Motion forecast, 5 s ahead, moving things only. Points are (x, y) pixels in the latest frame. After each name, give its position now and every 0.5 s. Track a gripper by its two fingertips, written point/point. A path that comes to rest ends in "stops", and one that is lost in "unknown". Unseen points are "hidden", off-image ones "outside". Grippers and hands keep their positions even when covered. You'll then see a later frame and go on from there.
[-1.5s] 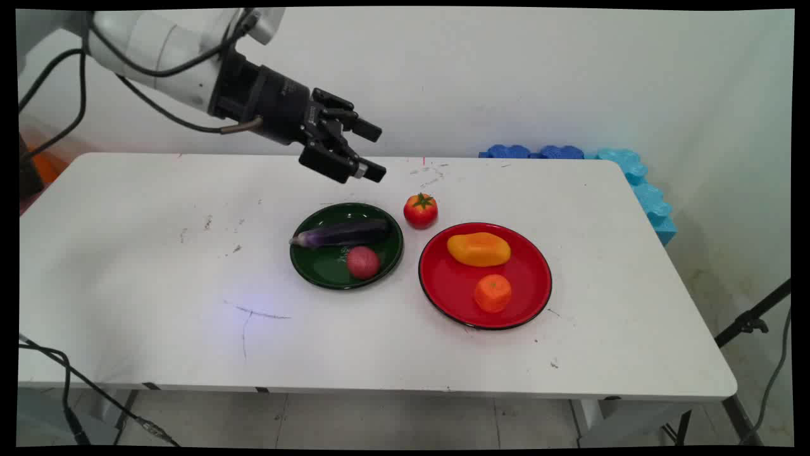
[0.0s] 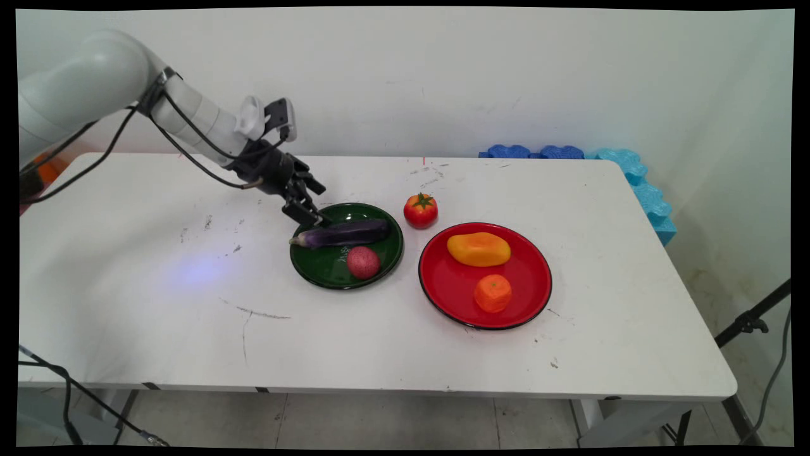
purple eggplant: (342, 233) (342, 233) (342, 233) (344, 234) (359, 227) (378, 219) (397, 210) (405, 264) (406, 308) (403, 333) (400, 342)
black robot gripper: (319, 223)/(323, 190) (319, 234)/(324, 202) (325, 242)/(332, 213) (332, 241)/(336, 222) (346, 234)/(351, 217) (363, 226)/(368, 209) (380, 218)/(386, 200) (383, 269)/(392, 251) (386, 312)/(397, 295) (382, 335)/(395, 318) (381, 345)/(394, 327)

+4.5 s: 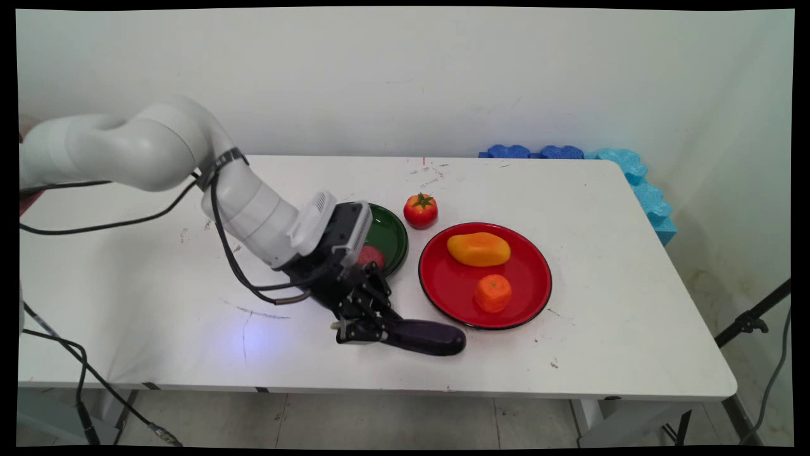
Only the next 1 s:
purple eggplant: (402, 334) (400, 343) (398, 350)
black robot gripper: (382, 337)/(395, 319) (381, 345)/(394, 327) (374, 357)/(397, 324)

